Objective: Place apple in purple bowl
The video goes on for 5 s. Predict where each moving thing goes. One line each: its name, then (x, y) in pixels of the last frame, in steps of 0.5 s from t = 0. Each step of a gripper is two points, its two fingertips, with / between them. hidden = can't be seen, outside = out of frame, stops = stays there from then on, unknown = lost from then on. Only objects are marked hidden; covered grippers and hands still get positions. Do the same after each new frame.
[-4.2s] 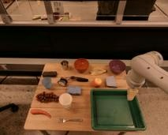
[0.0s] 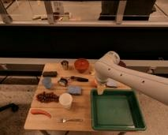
robot's right gripper: (99, 92)/(96, 74) (96, 91)/(93, 74) (97, 88)/(95, 71) (96, 85)/(93, 69) (96, 83)/(93, 68) (99, 85)/(96, 70) (99, 86)/(97, 72) (99, 87)/(96, 73) (98, 88)/(95, 74) (96, 87)/(94, 78) (96, 82)/(95, 80)

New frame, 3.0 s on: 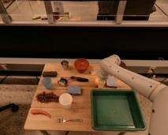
red-yellow apple: (97, 82) (97, 82) (97, 82) (98, 82) (98, 82) (97, 79) (97, 71) (101, 64) (106, 61) (110, 60) (113, 60)
robot's right gripper: (99, 86)/(97, 72) (99, 87)/(96, 73) (98, 88)/(95, 74) (96, 87)/(94, 78) (96, 82)/(95, 80) (95, 77)/(95, 75) (95, 70)/(95, 68) (100, 59)/(99, 58) (106, 58)/(105, 56) (109, 58)/(109, 56) (111, 58)/(111, 57)

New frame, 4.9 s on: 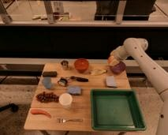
red-yellow apple: (112, 60) (114, 61) (114, 61) (114, 62) (116, 61) (118, 60) (117, 62) (117, 63) (117, 63) stops
robot's right gripper: (111, 58)/(111, 57) (112, 58)/(112, 57) (112, 59)/(112, 58) (112, 59)/(112, 58) (115, 58)/(115, 56) (116, 59)/(117, 56) (113, 64)/(114, 53) (111, 64)/(112, 50) (113, 61)/(115, 51) (114, 56)/(114, 54) (109, 58)/(110, 53)

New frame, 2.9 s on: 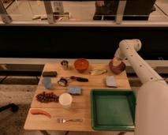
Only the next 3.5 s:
red-yellow apple: (117, 62) (117, 62) (117, 63) (117, 64) (117, 64) (117, 65) stops
robot's right gripper: (114, 64)/(115, 54) (111, 65)/(112, 51) (112, 62)/(114, 50) (114, 57)/(115, 54) (110, 57)/(110, 53) (113, 58)/(113, 56) (110, 59)/(110, 55) (112, 64)/(114, 51)

